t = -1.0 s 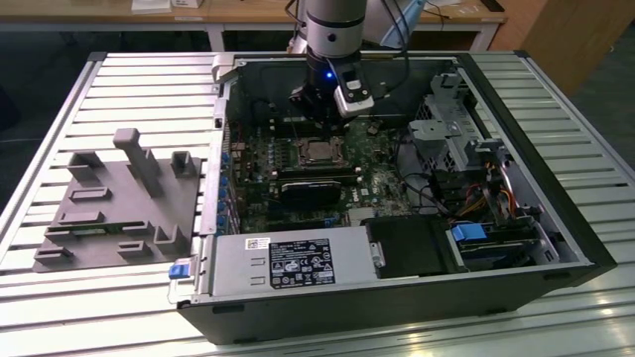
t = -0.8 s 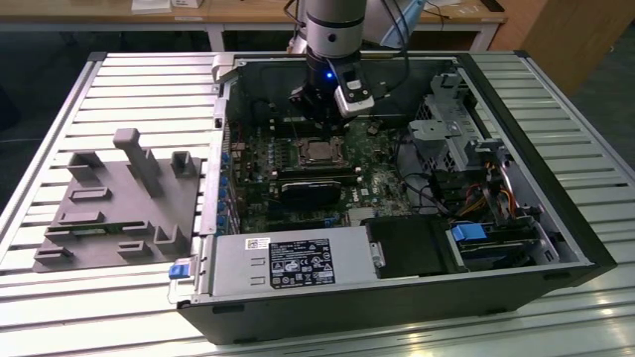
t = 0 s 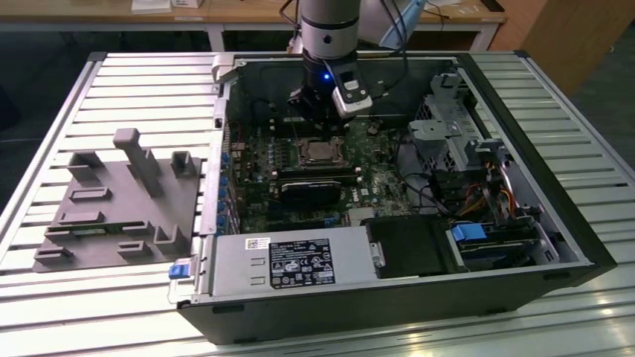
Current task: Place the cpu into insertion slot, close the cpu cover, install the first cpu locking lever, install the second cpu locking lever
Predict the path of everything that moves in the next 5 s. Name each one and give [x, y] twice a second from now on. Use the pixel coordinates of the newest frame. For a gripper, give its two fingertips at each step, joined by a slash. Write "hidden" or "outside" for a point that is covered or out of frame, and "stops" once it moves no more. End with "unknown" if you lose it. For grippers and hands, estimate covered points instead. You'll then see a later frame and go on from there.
metal cpu locking lever: [332, 148] [331, 148] [330, 149] [330, 149] [329, 150] [327, 151] [326, 152] [325, 153] [324, 155] stops
gripper: [327, 143]/[327, 143] [324, 143]/[324, 143] [323, 143]/[323, 143] [322, 142]/[322, 142] [320, 143]/[320, 143] [318, 145]/[318, 145] [315, 147]/[315, 147] [312, 148]/[312, 148] [310, 150]/[310, 150] stops

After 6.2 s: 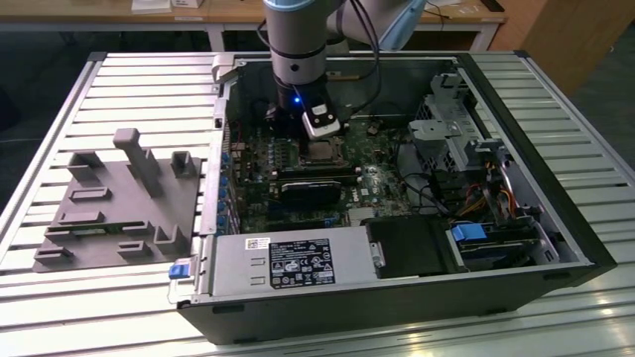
gripper: [306, 156]/[306, 156] [306, 157]/[306, 157] [306, 157]/[306, 157] [306, 156]/[306, 156] [306, 154]/[306, 154] [306, 152]/[306, 152] [306, 152]/[306, 152] [309, 151]/[309, 151] [315, 151]/[315, 151] [321, 151]/[321, 151] [323, 150]/[323, 150]

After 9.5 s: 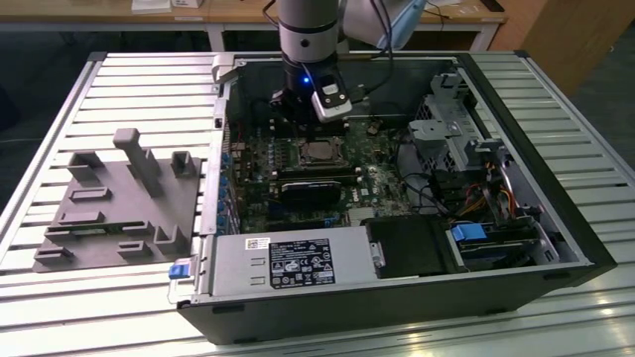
gripper: [313, 144]/[313, 144] [308, 144]/[308, 144] [301, 145]/[301, 145] [296, 145]/[295, 145] [291, 145]/[291, 145] [291, 143]/[291, 143] [291, 141]/[291, 141] [291, 140]/[291, 140] [291, 138]/[291, 138] [288, 137]/[288, 137] [287, 134]/[287, 134]

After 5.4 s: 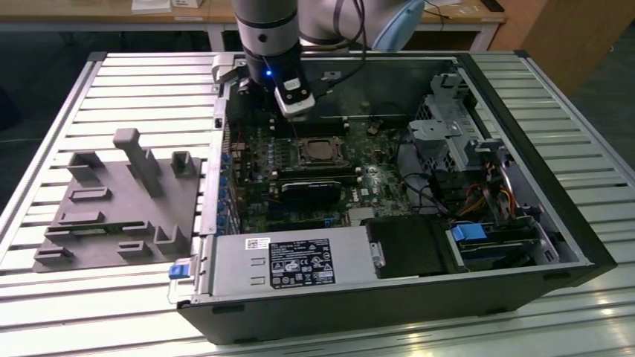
metal cpu locking lever: [294, 127] [294, 127] [294, 127] [294, 127] [295, 126] [298, 126] [305, 128] [312, 130] stops
gripper: [286, 130]/[286, 130] [285, 127]/[285, 127] [285, 124]/[284, 124] [285, 123]/[285, 123] [286, 123]/[286, 123] [291, 123]/[291, 123] [299, 122]/[299, 122] [308, 122]/[308, 122] [316, 121]/[316, 121] [318, 121]/[318, 121] [322, 121]/[322, 121]

